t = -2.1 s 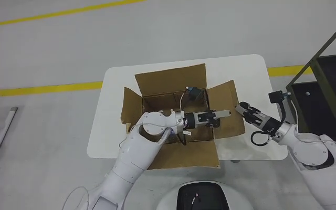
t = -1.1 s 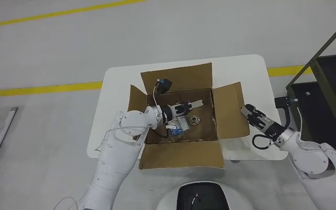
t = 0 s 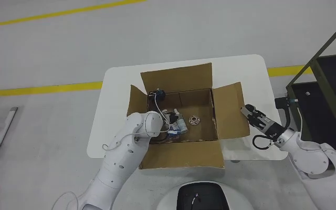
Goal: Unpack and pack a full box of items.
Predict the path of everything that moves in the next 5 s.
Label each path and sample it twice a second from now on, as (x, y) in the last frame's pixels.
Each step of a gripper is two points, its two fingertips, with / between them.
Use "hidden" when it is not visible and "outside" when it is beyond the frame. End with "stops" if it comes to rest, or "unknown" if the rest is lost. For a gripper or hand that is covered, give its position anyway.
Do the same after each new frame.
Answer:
clear water bottle with blue label: (171, 127) (171, 127) (171, 127) (170, 128) (169, 128) (174, 124) (180, 119) (182, 113) (159, 102) (136, 92) (119, 89)
robot's left gripper: (155, 117)/(183, 116) (150, 121)/(177, 122) (149, 122)/(176, 123) (148, 128)/(174, 125) (156, 125)/(170, 123) (163, 118)/(178, 117) (168, 110)/(184, 110) (170, 102)/(186, 103) (153, 89)/(171, 89) (121, 81)/(140, 79) (101, 81)/(119, 76)
robot's right gripper: (240, 108)/(240, 108) (241, 109)/(241, 109) (240, 109)/(240, 109) (240, 109)/(240, 109) (240, 108)/(240, 108) (240, 107)/(240, 107) (242, 103)/(245, 102) (256, 93)/(272, 82) (240, 95)/(249, 90) (235, 107)/(244, 103) (239, 104)/(239, 104)

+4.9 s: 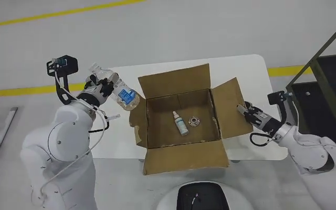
open cardboard box: (182, 119) (195, 109) stops
clear water bottle with blue label: (118, 88) (123, 91) (122, 114) (125, 118) (127, 122) (130, 126) (138, 132) (139, 134) stops
small white spray bottle: (181, 124) (194, 114) (193, 114) (195, 114) stops
round metal flange: (194, 121) (206, 114) stops
robot's left gripper: (99, 80)/(118, 75) (105, 83)/(124, 78) (108, 107)/(127, 105) (117, 116)/(134, 116) (117, 116)/(134, 117) (120, 118)/(135, 120) (125, 123)/(139, 127) (124, 121)/(148, 127) (117, 112)/(146, 116) (111, 106)/(142, 112) (111, 106)/(142, 112)
robot's right gripper: (237, 106)/(237, 106) (252, 100)/(253, 100) (262, 95)/(282, 89) (261, 102)/(285, 89) (240, 110)/(263, 88) (245, 98)/(245, 98) (246, 97)/(246, 97) (241, 101)/(246, 95) (229, 95)/(230, 94) (218, 98)/(218, 98) (213, 98)/(214, 98)

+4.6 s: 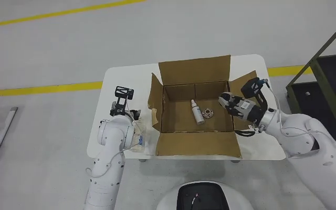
small white spray bottle: (197, 113) (197, 113) (197, 113) (197, 113) (197, 113) (197, 113) (197, 113) (196, 113) (195, 113) (193, 113) (194, 98)
robot's right gripper: (218, 98)/(218, 98) (212, 98)/(213, 98) (211, 98)/(212, 98) (203, 101)/(204, 101) (198, 102)/(198, 102) (192, 106)/(204, 99) (185, 115)/(208, 101) (184, 117)/(201, 105) (183, 119)/(201, 108) (187, 115)/(193, 111) (182, 97)/(189, 93)

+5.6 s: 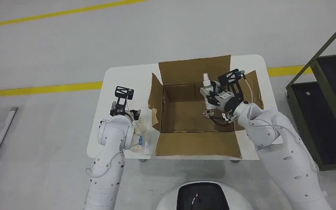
small white spray bottle: (209, 92) (236, 86) (274, 98) (265, 128) (258, 130) (256, 132) stops
robot's right gripper: (201, 89)/(208, 86) (216, 76)/(223, 74) (280, 94)/(291, 93) (255, 124)/(263, 122) (249, 127)/(264, 125) (269, 97)/(300, 95) (228, 80)/(228, 80) (205, 100)/(205, 100) (204, 100)/(204, 100) (204, 100)/(204, 100) (200, 102)/(205, 97)

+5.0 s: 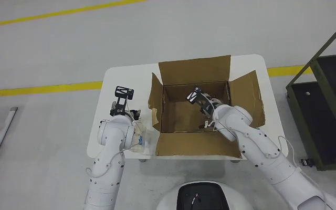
round metal flange: (208, 113) hidden hidden hidden hidden hidden hidden (199, 104) (210, 96) (212, 95) (219, 88)
robot's right gripper: (200, 102)/(205, 97) (193, 118)/(211, 95) (197, 116)/(210, 100) (201, 114)/(210, 105) (203, 114)/(212, 106) (202, 114)/(207, 109) (194, 112)/(197, 109) (194, 99)/(197, 96) (209, 95)/(213, 92) (209, 94)/(213, 92) (215, 87)/(218, 85)

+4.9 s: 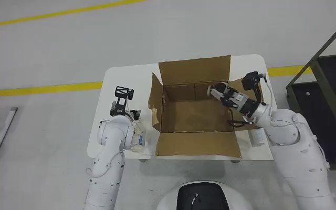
round metal flange: (213, 91) (243, 88) (275, 95) (271, 115) (269, 124) (267, 127) stops
robot's left gripper: (111, 106)/(142, 112) (111, 106)/(142, 112) (111, 106)/(142, 112) (111, 106)/(142, 112) (111, 106)/(142, 112) (111, 106)/(142, 112) (111, 106)/(142, 112) (111, 106)/(142, 112) (111, 106)/(142, 112) (114, 107)/(144, 113) (117, 123)/(145, 128)
robot's right gripper: (211, 90)/(214, 88) (262, 70)/(261, 68) (278, 89)/(283, 89) (270, 113)/(275, 113) (268, 122)/(273, 121) (264, 124)/(271, 124) (258, 121)/(275, 120) (283, 87)/(283, 87) (290, 77)/(291, 76) stops

